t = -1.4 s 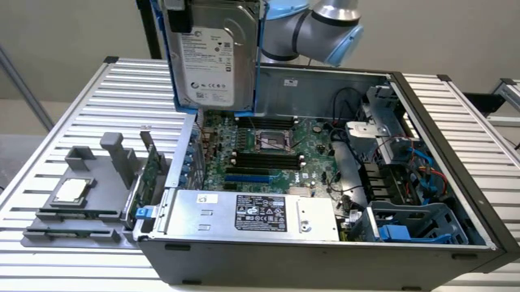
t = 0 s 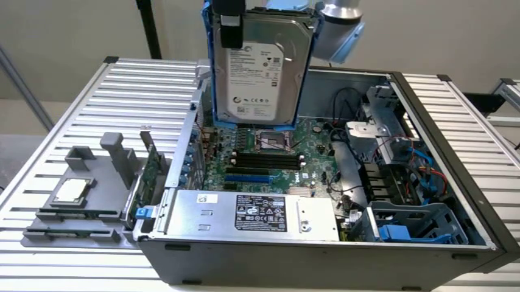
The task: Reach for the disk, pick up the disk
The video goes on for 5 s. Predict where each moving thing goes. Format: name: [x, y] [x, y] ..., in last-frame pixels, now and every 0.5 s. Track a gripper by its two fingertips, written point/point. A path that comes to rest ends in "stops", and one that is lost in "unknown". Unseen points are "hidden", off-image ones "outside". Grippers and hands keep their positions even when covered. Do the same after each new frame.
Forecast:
hard disk in blue caddy: [258, 71] [282, 76] [303, 81] [323, 86] [344, 91] [365, 96] [389, 103] [412, 111] [426, 122] [440, 133] [454, 144]
black gripper: [232, 46]/[232, 37] [253, 52]/[252, 43] [275, 58]/[274, 49] [298, 65]/[297, 55] [322, 72]/[320, 62] [346, 78]/[343, 68] [373, 86]/[369, 76] [399, 95]/[394, 84] [418, 106]/[413, 95] [436, 118]/[431, 106] [455, 129]/[449, 118]

